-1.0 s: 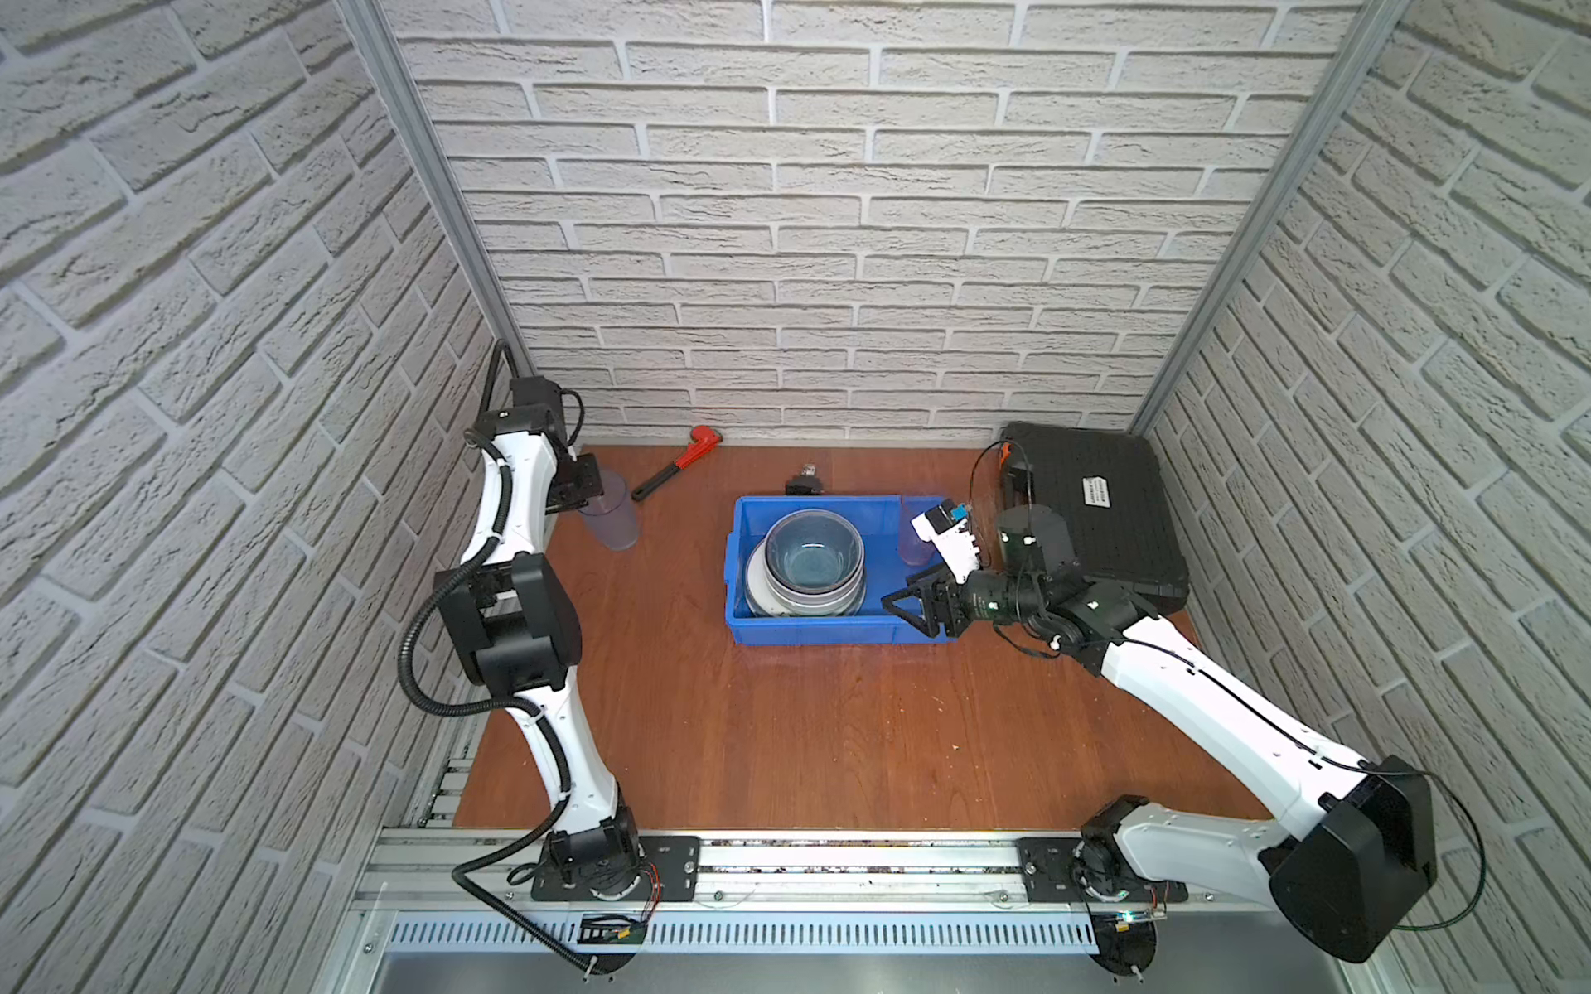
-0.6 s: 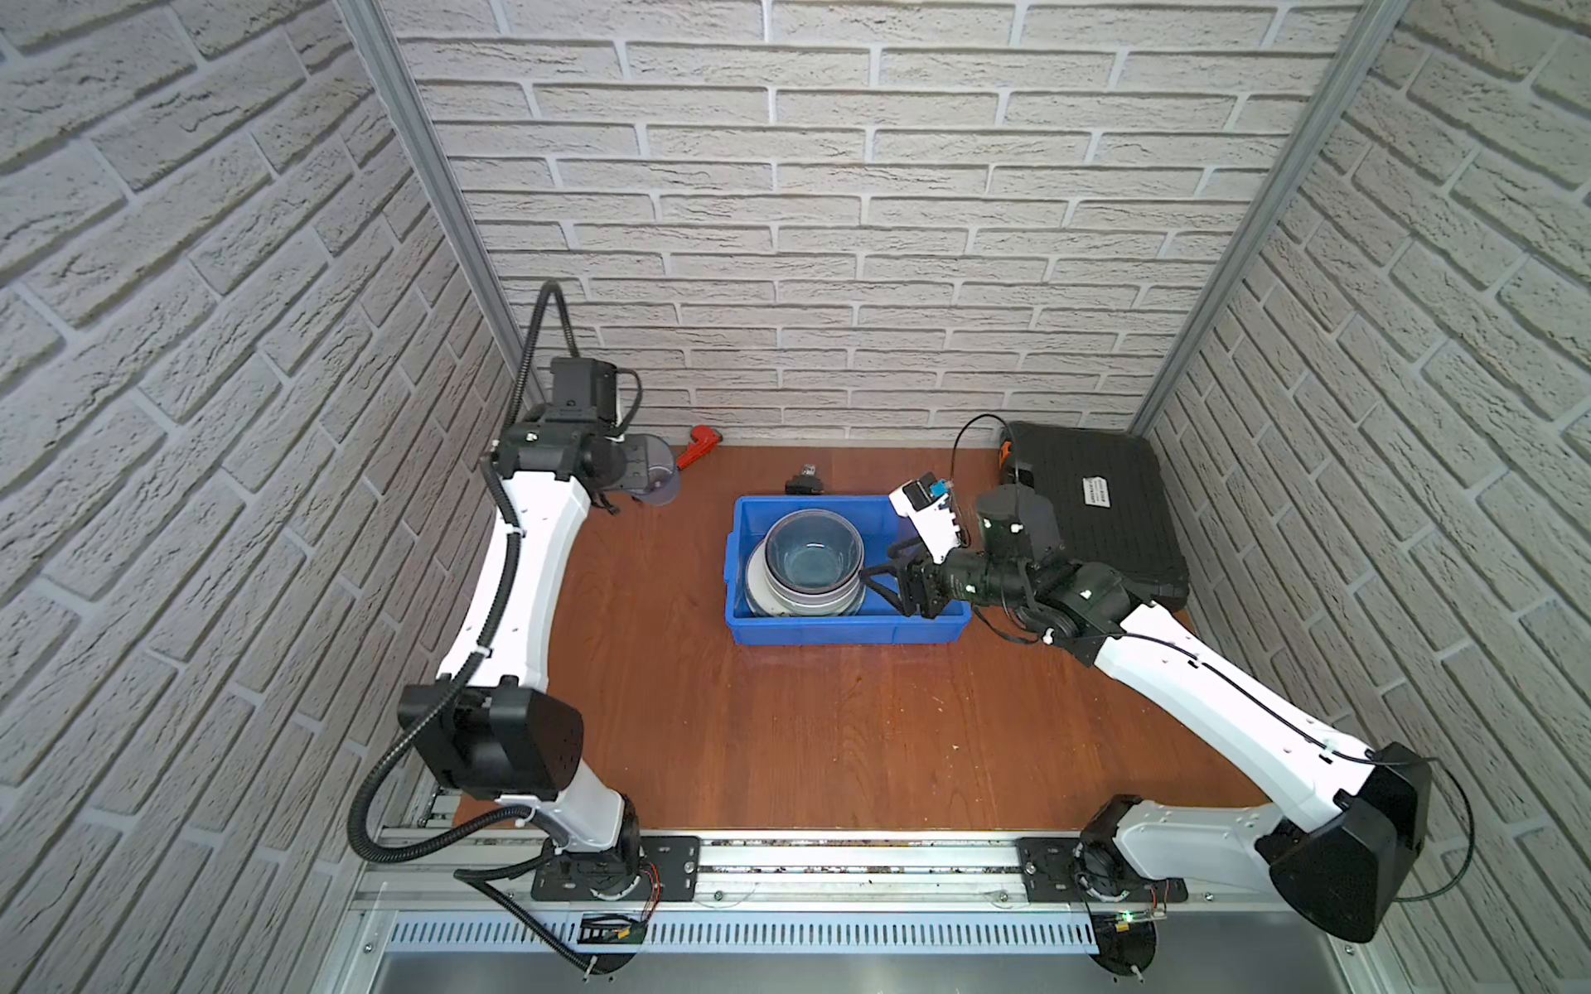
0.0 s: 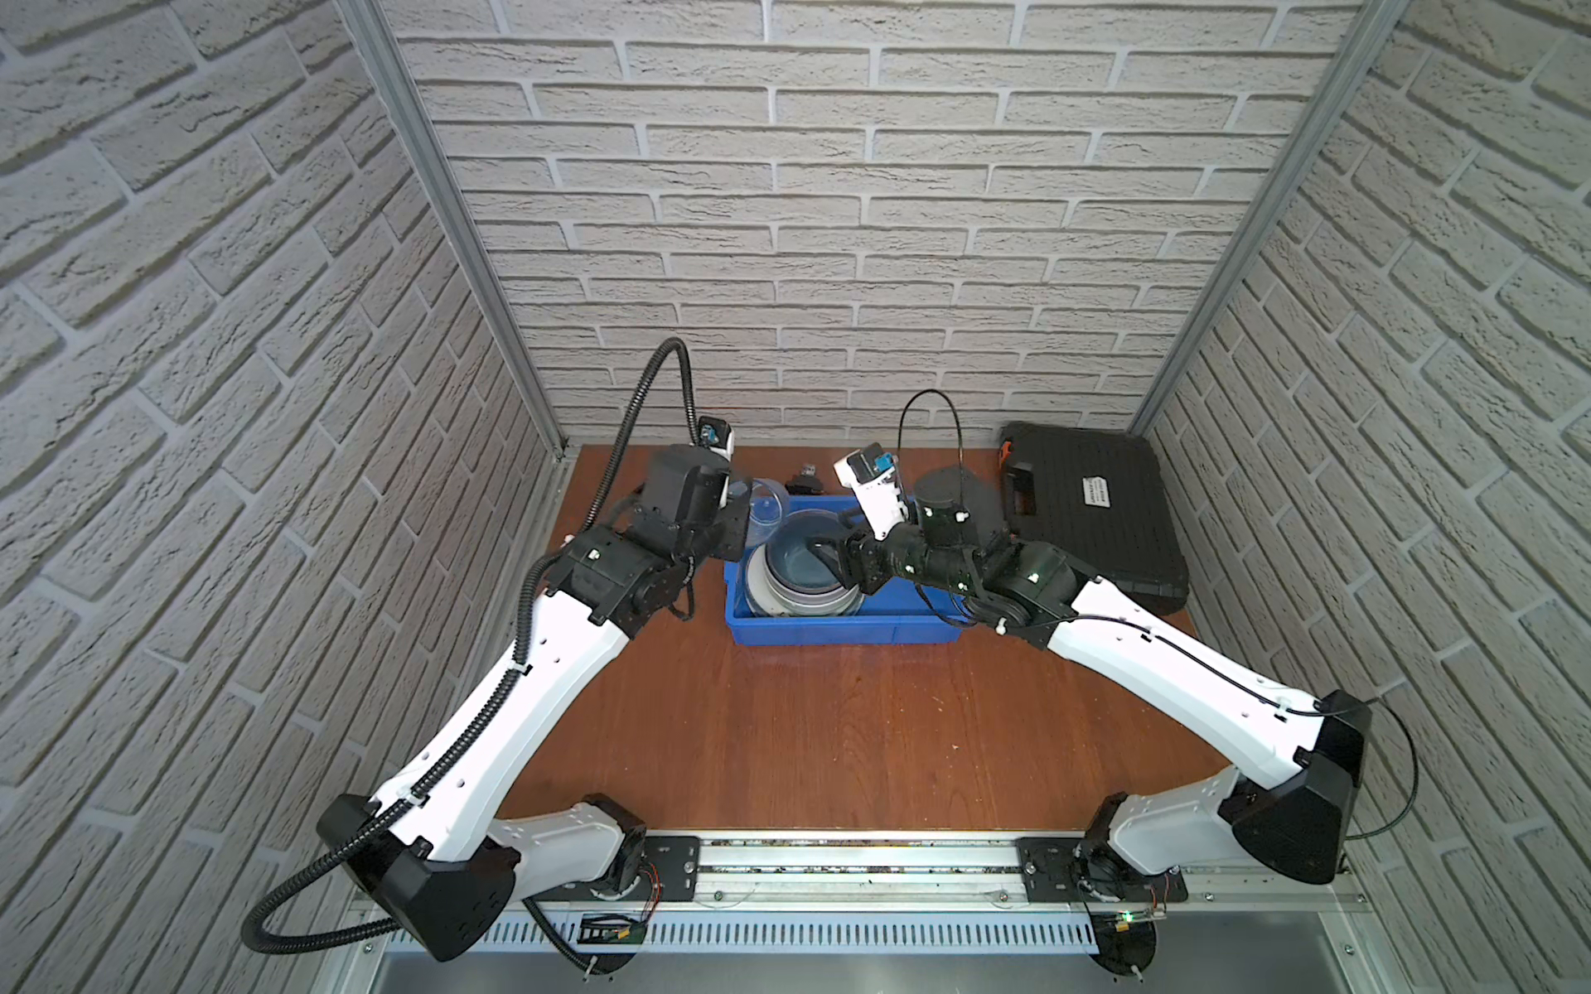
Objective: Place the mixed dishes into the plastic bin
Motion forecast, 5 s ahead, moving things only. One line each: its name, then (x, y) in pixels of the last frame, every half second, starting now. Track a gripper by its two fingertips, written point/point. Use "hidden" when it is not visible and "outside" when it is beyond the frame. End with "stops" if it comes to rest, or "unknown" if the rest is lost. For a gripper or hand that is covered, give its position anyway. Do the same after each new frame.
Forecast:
translucent blue plastic cup: (758, 512) (772, 517) (786, 519) (795, 519) (803, 522) (813, 530) (827, 536) (900, 534) (922, 564) (931, 577) (934, 583)
robot's left gripper: (720, 501)/(723, 501) (741, 505)/(744, 505) (758, 508)/(761, 508) (772, 508)/(775, 509) (778, 509)/(785, 511) (780, 502)/(796, 505) (750, 504)/(793, 513) (689, 527)/(759, 538) (672, 540)/(746, 551) (655, 556)/(730, 564) (648, 556)/(724, 564)
robot's right gripper: (808, 542)/(837, 520) (781, 526)/(813, 507) (794, 508)/(821, 497) (808, 503)/(830, 496) (815, 506)/(829, 502) (820, 518)/(824, 517) (838, 523)/(842, 522) (933, 520)/(937, 518) (954, 546)/(957, 545) (955, 567)/(958, 565) (957, 576)/(959, 575)

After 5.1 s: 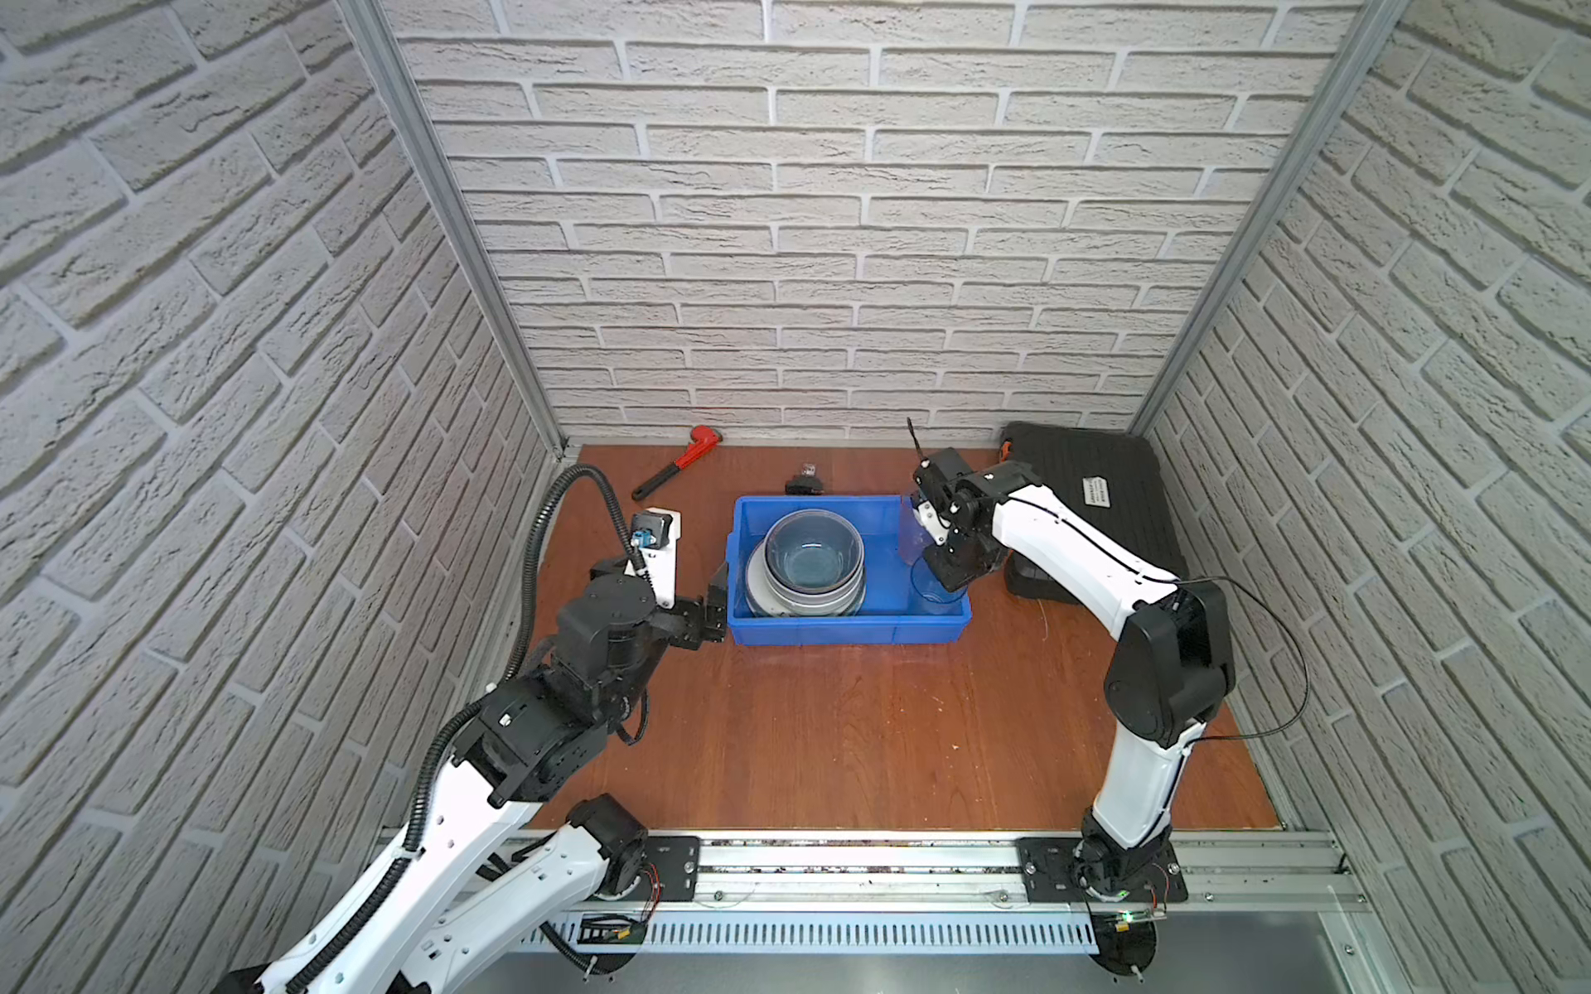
robot's left gripper: (648, 556)/(723, 564) (650, 557)/(725, 566) (648, 558)/(723, 568) (649, 557)/(723, 566) (641, 563)/(714, 569) (603, 560)/(677, 554) (565, 568)/(631, 547) (569, 588)/(630, 566) (585, 600)/(643, 583) stops
robot's right gripper: (957, 577)/(959, 575) (956, 586)/(965, 581) (950, 589)/(971, 578) (945, 579)/(975, 564) (948, 553)/(983, 539) (967, 534)/(1015, 517) (1016, 531)/(1086, 521) (1066, 548)/(1137, 559) (1042, 587)/(1104, 598) (1009, 589)/(1066, 592) (1001, 583)/(1057, 582)

